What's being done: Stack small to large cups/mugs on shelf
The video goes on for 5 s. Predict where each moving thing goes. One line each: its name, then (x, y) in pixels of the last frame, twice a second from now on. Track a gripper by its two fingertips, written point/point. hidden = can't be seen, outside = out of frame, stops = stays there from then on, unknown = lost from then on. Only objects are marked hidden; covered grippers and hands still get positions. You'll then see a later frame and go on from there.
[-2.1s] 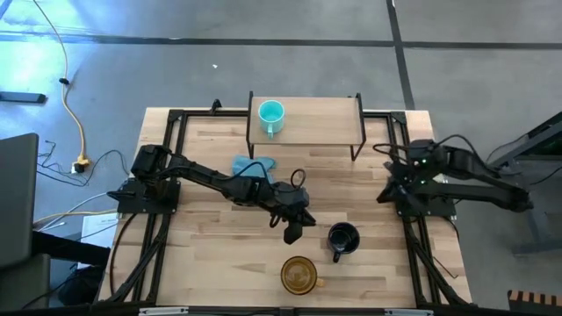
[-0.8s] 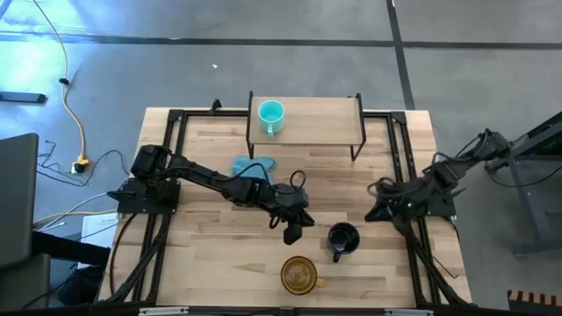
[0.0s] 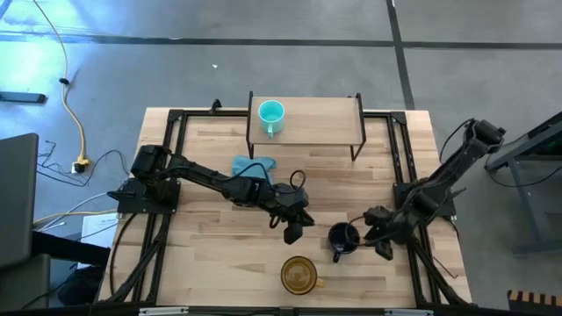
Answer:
black mug: (343, 240) (342, 240) (334, 235) (322, 224) (316, 222) (312, 222) (312, 221) (311, 220) (311, 219) (316, 212) (319, 207)
robot's left gripper: (313, 222)/(313, 224) (306, 225)/(307, 227) (305, 227)/(305, 229) (304, 227)/(304, 229) (296, 224)/(296, 226) (297, 226)/(298, 228) (295, 225)/(295, 227) (293, 225)/(293, 228) (298, 224)/(298, 226) (301, 211)/(302, 213) (304, 212)/(305, 213)
robot's right gripper: (364, 246)/(365, 240) (354, 252)/(355, 247) (344, 245)/(346, 241) (335, 227)/(338, 223) (327, 220)/(329, 216) (325, 221)/(327, 217) (325, 221)/(327, 217) (325, 221)/(327, 217) (323, 218)/(325, 214) (326, 215)/(329, 211) (332, 210)/(335, 205)

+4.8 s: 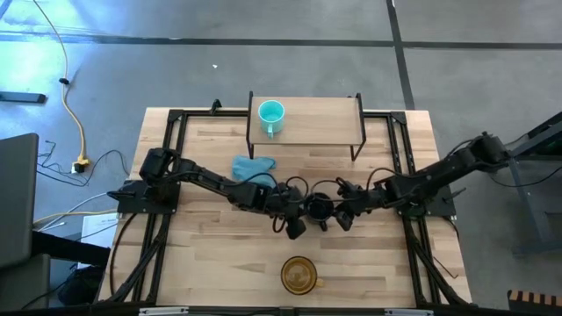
black mug: (320, 208) (318, 205) (318, 205) (318, 205) (318, 205) (318, 205) (318, 205) (317, 205) (315, 197) (313, 181) (312, 165)
robot's left gripper: (303, 211)/(304, 213) (304, 212)/(305, 214) (289, 225)/(290, 227) (281, 230)/(282, 232) (271, 210)/(272, 212) (265, 208)/(266, 210) (255, 212)/(256, 214) stops
robot's right gripper: (331, 215)/(334, 210) (332, 205)/(335, 201) (330, 200)/(331, 194) (327, 196)/(327, 190) (327, 198)/(326, 192) (316, 194)/(315, 188) (313, 197)/(312, 190) (314, 193)/(314, 192) (313, 189)/(313, 189) (312, 177)/(312, 177) (315, 151)/(315, 151)

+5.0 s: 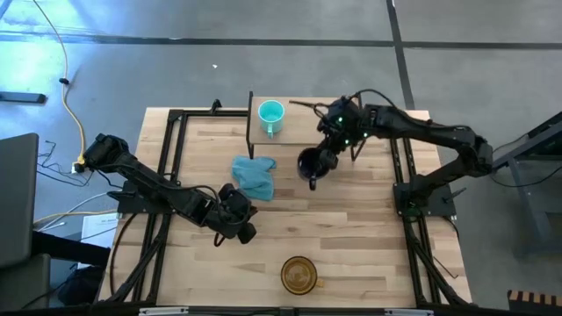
black mug: (312, 165) (310, 140) (310, 123) (308, 118) stops
robot's right gripper: (315, 151)/(315, 151) (314, 127)/(314, 127) (313, 111)/(313, 111) (313, 101)/(313, 101) (310, 102)/(310, 102) stops

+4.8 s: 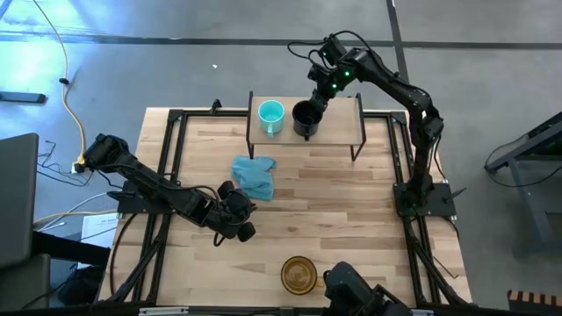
robot's left gripper: (255, 205)/(256, 207) (256, 205)/(257, 207) (256, 205)/(257, 207) (255, 205)/(256, 207) (255, 205)/(256, 207) (255, 205)/(256, 207) (256, 205)/(257, 207) (256, 206)/(257, 208) (258, 208)/(259, 210) (263, 209)/(263, 211) (268, 211)/(269, 213)
robot's right gripper: (309, 104)/(310, 102) (309, 103)/(310, 101) (309, 102)/(310, 101) (309, 102)/(310, 100) (308, 103)/(310, 100) (309, 103)/(311, 99) (314, 91)/(316, 87) (330, 111)/(330, 107) (337, 125)/(336, 120) (353, 144)/(349, 136) (353, 166)/(349, 156)

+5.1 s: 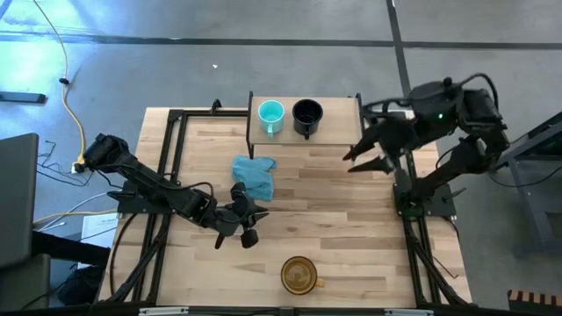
robot's left gripper: (268, 211)/(269, 213) (270, 211)/(271, 213) (283, 217)/(283, 220) (282, 235)/(281, 238) (274, 255)/(272, 257) (272, 259)/(270, 261) (266, 258)/(265, 261) (264, 268)/(263, 270) stops
robot's right gripper: (349, 171)/(345, 161) (332, 221)/(326, 211) (389, 256)/(382, 244) (374, 274)/(372, 267) (350, 259)/(349, 254) (329, 259)/(329, 255) (322, 264)/(322, 261) (321, 266)/(321, 262) (314, 278)/(314, 273) (310, 275)/(311, 268) (322, 275)/(322, 267)

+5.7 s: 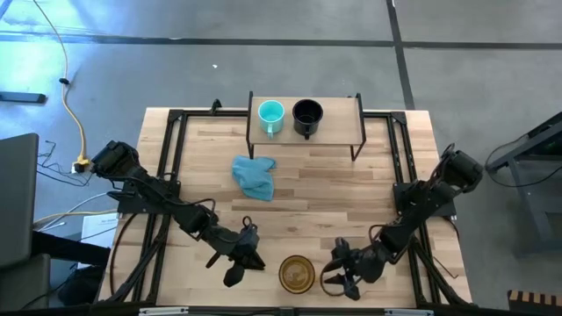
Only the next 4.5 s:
amber glass mug: (298, 274) (297, 274) (296, 273) (295, 270) (296, 261) (299, 247) (303, 232) (309, 214) (319, 194) (327, 177)
robot's right gripper: (325, 283)/(323, 273) (316, 285)/(316, 275) (310, 282)/(310, 272) (308, 278)/(309, 271) (308, 272)/(308, 268) (308, 260)/(310, 256) (310, 248)/(312, 245) (315, 229)/(317, 227) (323, 209)/(326, 207) (333, 191)/(336, 190)

